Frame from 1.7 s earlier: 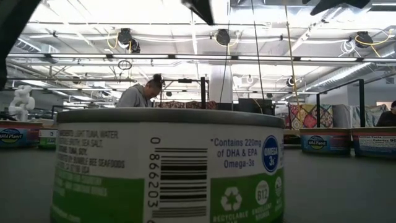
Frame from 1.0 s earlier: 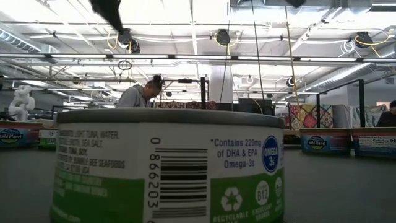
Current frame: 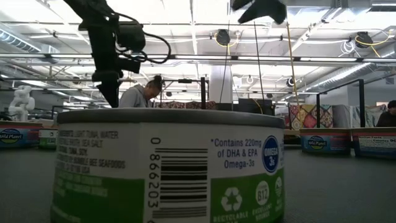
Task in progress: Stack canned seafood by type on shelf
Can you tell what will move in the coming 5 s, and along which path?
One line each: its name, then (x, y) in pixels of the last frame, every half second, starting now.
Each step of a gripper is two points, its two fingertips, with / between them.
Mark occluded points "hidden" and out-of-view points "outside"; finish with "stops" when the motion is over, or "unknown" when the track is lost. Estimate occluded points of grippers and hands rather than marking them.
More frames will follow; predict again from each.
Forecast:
blue and pink seafood can: hidden hidden hidden hidden hidden (155, 88) (168, 94) (183, 101) (199, 107) (210, 106) (214, 104)
robot's left gripper: (116, 107)/(114, 109) (109, 119)/(105, 120) (105, 129)/(101, 133) (101, 130)/(99, 133) (114, 122)/(114, 122) (151, 80)/(151, 80) (164, 67)/(164, 67) (177, 100)/(177, 100) (195, 101)/(195, 101) (208, 102)/(208, 102) (211, 99)/(211, 99)
robot's right gripper: (235, 10)/(240, 22) (266, 6)/(269, 15) (264, 14)/(270, 21) (265, 15)/(270, 22) (265, 14)/(270, 21) (265, 15)/(270, 21) (265, 15)/(270, 21) (264, 11)/(269, 19) (262, 9)/(267, 18) stops

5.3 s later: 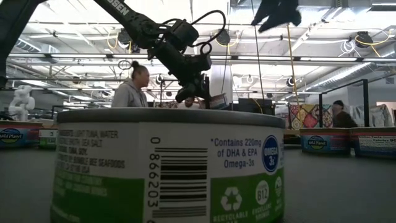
blue and pink seafood can: (216, 103) (217, 104) (218, 104) (219, 104) (220, 105) (221, 107) (221, 108) (225, 109) (230, 109) stops
robot's left gripper: (211, 99)/(211, 99) (211, 100)/(211, 100) (211, 100)/(211, 100) (211, 100)/(211, 100) (211, 100)/(211, 100) (212, 99)/(212, 99) (209, 96)/(207, 100) (206, 96)/(204, 100) (200, 91)/(199, 94) (181, 80)/(181, 82) (173, 42)/(174, 42)
robot's right gripper: (252, 28)/(258, 34) (231, 66)/(233, 68) (221, 86)/(221, 86) (221, 90)/(221, 90) (221, 95)/(221, 95) (227, 104)/(227, 104) (230, 106)/(230, 106) (241, 104)/(241, 104) (240, 104)/(240, 104) (237, 106)/(237, 106) (234, 105)/(234, 105)

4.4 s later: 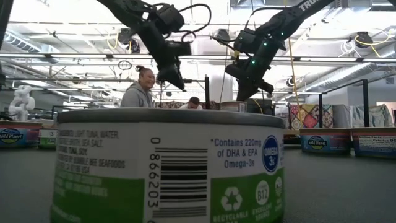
blue and pink seafood can: (16, 134) (16, 134) (16, 134) (16, 134) (16, 134) (16, 134) (16, 134) (16, 134) (16, 134) (20, 133) (46, 123)
robot's left gripper: (183, 86)/(183, 89) (173, 48)/(174, 48) (169, 40)/(169, 37) (126, 42)/(125, 38) (72, 79)/(69, 78) (27, 103)/(26, 103) (21, 107)/(21, 109) (23, 110)/(24, 113) (20, 123)/(19, 127) (17, 128)/(16, 128) (44, 108)/(44, 108)
robot's right gripper: (238, 105)/(238, 105) (236, 106)/(236, 106) (234, 92)/(234, 92) (237, 52)/(237, 52) (235, 20)/(235, 20) outside outside (251, 3)/(251, 3) (251, 4)/(251, 4) (251, 4)/(251, 4) (254, 7)/(254, 7)

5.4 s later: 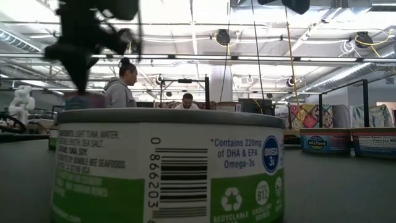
blue and pink seafood can: (85, 106) (161, 76) (214, 69) (236, 95) (243, 111) hidden hidden hidden hidden hidden hidden
robot's left gripper: (81, 92)/(81, 92) (156, 59)/(156, 59) (218, 50)/(218, 50) (242, 87)/(242, 87) (232, 100)/(232, 100) (231, 111)/(231, 111) (231, 108)/(231, 110) (238, 88)/(239, 89) (226, 29)/(228, 29) (176, 8)/(177, 8) (127, 25)/(127, 21)
robot's right gripper: (261, 4)/(261, 4) (289, 4)/(289, 4) (301, 14)/(301, 14) (301, 19)/(301, 19) (301, 21)/(301, 21) (301, 22)/(301, 22) (301, 22)/(301, 22) (301, 22)/(301, 22) (300, 22)/(300, 22) (278, 14)/(278, 14) (258, 11)/(258, 11)

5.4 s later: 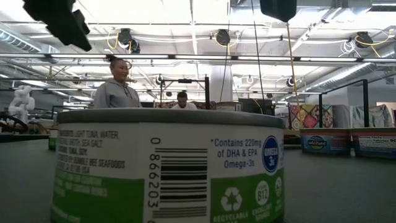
robot's left gripper: (89, 51)/(87, 48) (83, 44)/(76, 37) (52, 71)/(28, 56) outside outside outside outside outside (56, 85)/(56, 85) (156, 74)/(156, 74) (162, 115)/(162, 115)
robot's right gripper: outside outside (232, 1)/(232, 1) (232, 19)/(232, 19) (253, 35)/(253, 35) (257, 22)/(257, 22) (269, 18)/(269, 18) (277, 4)/(277, 4) (286, 7)/(286, 7) (286, 41)/(286, 41) (275, 65)/(275, 65)

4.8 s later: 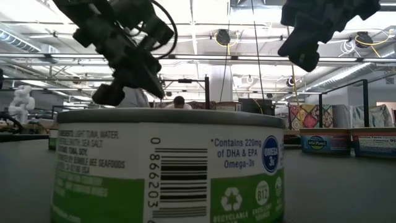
blue and pink seafood can: hidden hidden hidden hidden hidden hidden hidden hidden (230, 89) (226, 87) (219, 83)
robot's left gripper: (162, 98)/(162, 98) (177, 87)/(178, 85) (150, 111)/(160, 102) (155, 120)/(164, 111) (158, 131)/(167, 123) (155, 133)/(163, 127) (157, 136)/(160, 134) (172, 131)/(172, 131) (198, 107)/(198, 107) (218, 71)/(218, 71) (210, 75)/(210, 75)
robot's right gripper: (279, 55)/(279, 55) (277, 70)/(277, 70) (269, 70)/(269, 70) (269, 74)/(269, 74) (269, 74)/(269, 74) (269, 74)/(269, 74) (269, 74)/(269, 74) (278, 72)/(278, 72) (288, 59)/(288, 59) (291, 57)/(291, 57) (296, 58)/(296, 58)

